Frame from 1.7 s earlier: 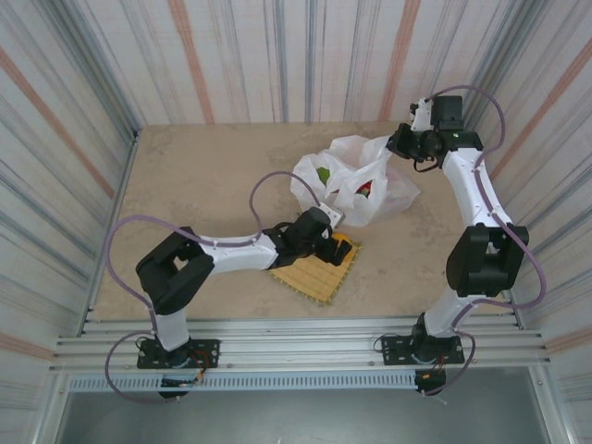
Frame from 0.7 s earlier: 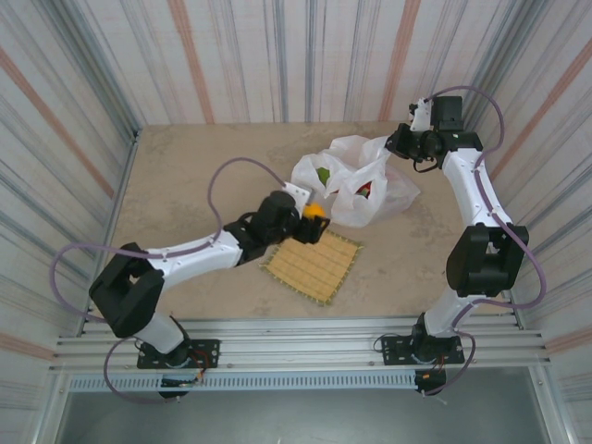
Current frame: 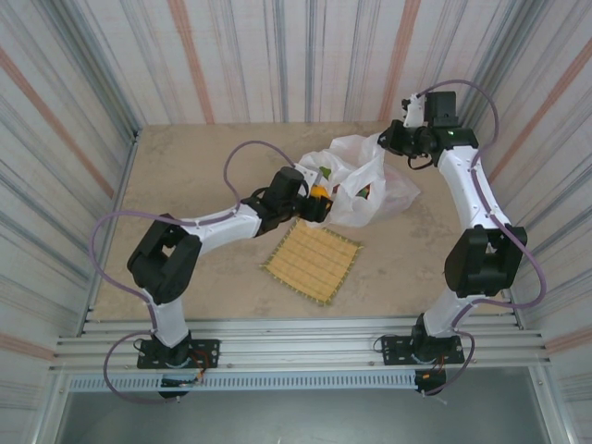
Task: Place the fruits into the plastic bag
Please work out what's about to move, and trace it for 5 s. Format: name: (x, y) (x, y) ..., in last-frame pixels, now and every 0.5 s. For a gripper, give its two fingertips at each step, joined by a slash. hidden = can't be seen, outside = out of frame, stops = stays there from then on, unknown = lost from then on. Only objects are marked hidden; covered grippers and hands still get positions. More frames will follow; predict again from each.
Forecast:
yellow-orange fruit: (319, 194) (332, 183) (345, 171) (353, 164) (345, 174) (336, 184) (331, 189) (330, 192) stops
robot's left gripper: (310, 197)/(332, 204) (332, 189)/(352, 199) (350, 168)/(370, 176) (337, 160)/(359, 165) (329, 159)/(355, 165) (325, 176)/(350, 184) (320, 198)/(341, 212) (326, 211)/(339, 230) (306, 193)/(320, 216) (316, 179)/(328, 194) (322, 187)/(329, 196)

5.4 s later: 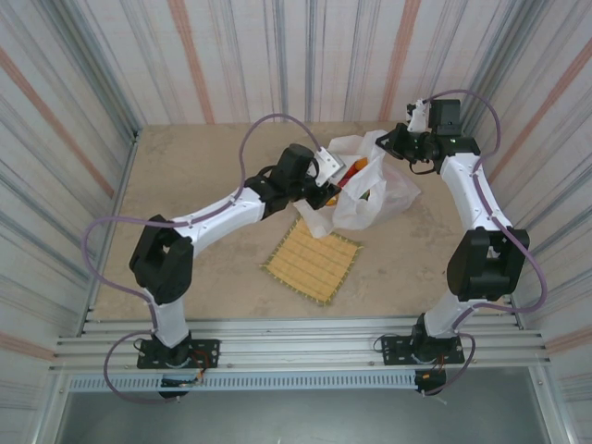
white plastic bag: (359, 183) (359, 184) (358, 183) (355, 183) (353, 183) (355, 175) (360, 160) (364, 156) (369, 153) (366, 171) (359, 180)
green fruit: hidden hidden hidden (338, 178) (337, 175) (332, 175) (325, 175) hidden hidden hidden hidden
red-orange round fruit: (350, 169) hidden (350, 167) (349, 166) (348, 166) (346, 168) (342, 169) hidden hidden hidden (342, 184)
robot's left gripper: (328, 179)/(339, 191) (334, 185)/(334, 185) (326, 183)/(326, 183) (321, 184)/(321, 184) (318, 181)/(318, 181) (315, 178)/(315, 178) (304, 118)/(304, 118) (307, 84)/(307, 84) (318, 84)/(318, 84) (317, 115)/(317, 115) (304, 113)/(308, 114)
robot's right gripper: (377, 142)/(377, 142) (376, 143)/(376, 143) (378, 131)/(398, 141) (366, 168)/(395, 171) (337, 223)/(362, 218) (348, 204)/(348, 204) (407, 129)/(407, 129) (422, 101)/(422, 101) (431, 99)/(431, 99) (411, 136)/(411, 136) (400, 138)/(415, 140)

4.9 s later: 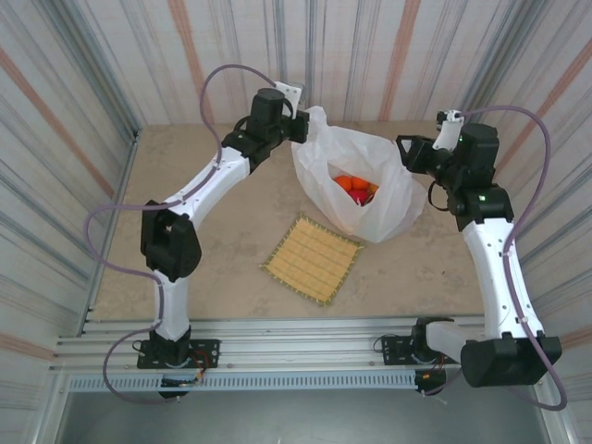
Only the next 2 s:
robot's left gripper: (306, 116)/(307, 116) (284, 121)/(310, 128) (218, 169)/(251, 173) (174, 201)/(208, 198) (169, 212)/(201, 208)
robot's right gripper: (398, 140)/(411, 142) (419, 134)/(446, 139) (434, 163)/(470, 177) (419, 189)/(452, 200) (404, 199)/(436, 207)

